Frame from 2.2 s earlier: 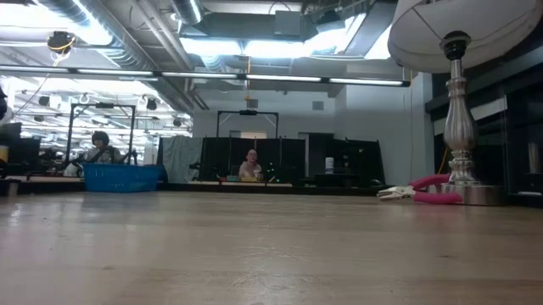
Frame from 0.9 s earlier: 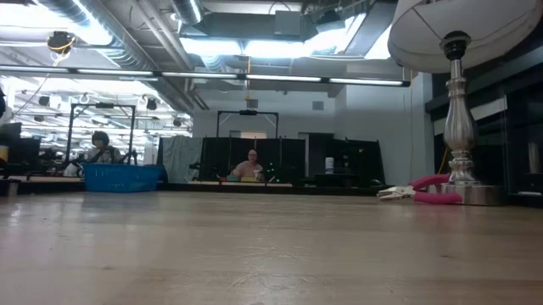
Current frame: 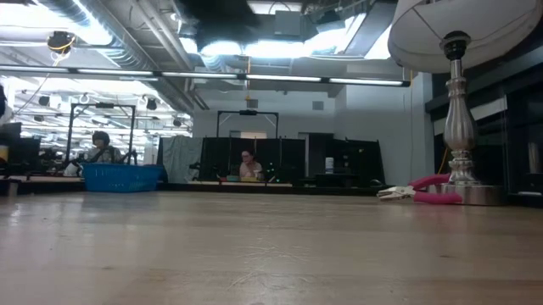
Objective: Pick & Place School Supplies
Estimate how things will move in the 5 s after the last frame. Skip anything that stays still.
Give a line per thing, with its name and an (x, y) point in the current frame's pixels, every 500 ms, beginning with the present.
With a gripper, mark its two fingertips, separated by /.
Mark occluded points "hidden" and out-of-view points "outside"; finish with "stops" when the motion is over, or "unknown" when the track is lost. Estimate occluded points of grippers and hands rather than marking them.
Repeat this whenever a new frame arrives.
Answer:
robot's left gripper: (250, 36)/(252, 25) (339, 92)/(343, 84) (330, 120)/(332, 109) (260, 48)/(258, 38) outside outside outside outside outside outside outside
robot's right gripper: outside outside outside (424, 24)/(431, 27) (436, 112)/(435, 114) (448, 142)/(442, 141) (420, 148)/(418, 147) (406, 146)/(404, 146) (286, 122)/(291, 126) (252, 116)/(256, 114) (340, 158)/(341, 151)

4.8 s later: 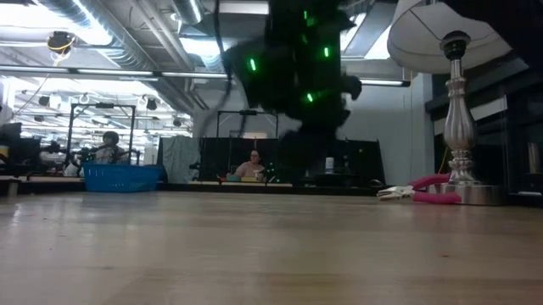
pink-handled pliers: (422, 191) (422, 191) (422, 191) (422, 191) (422, 191) (422, 191) (422, 191) (422, 191) (422, 191) (412, 160) (395, 108)
robot's right gripper: (320, 147)/(324, 141) (374, 155)/(373, 149) (412, 156)/(411, 152) (407, 153)/(405, 148) (441, 170)/(437, 158) (436, 170)/(434, 159) (429, 174)/(426, 163) (431, 178)/(428, 167) (429, 180)/(426, 169) (426, 175)/(426, 174) (398, 164)/(398, 164)

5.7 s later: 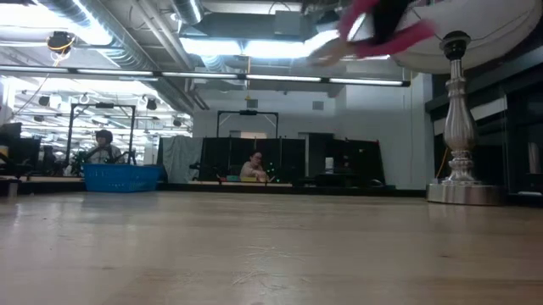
robot's left gripper: outside outside outside outside outside outside outside (139, 29)/(131, 13) (139, 64)/(131, 52) (148, 81)/(140, 71) (144, 81)/(134, 64)
robot's right gripper: (362, 39)/(362, 40) outside outside outside outside outside outside outside outside outside outside

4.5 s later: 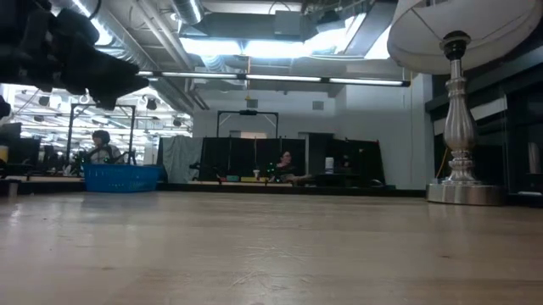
robot's right gripper: outside outside outside/(212, 5) outside (360, 0)/(357, 10) (407, 67)/(402, 73) (418, 75)/(411, 79) (435, 74)/(427, 78) (443, 44)/(433, 50) (430, 52)/(426, 58) (430, 52)/(426, 58)

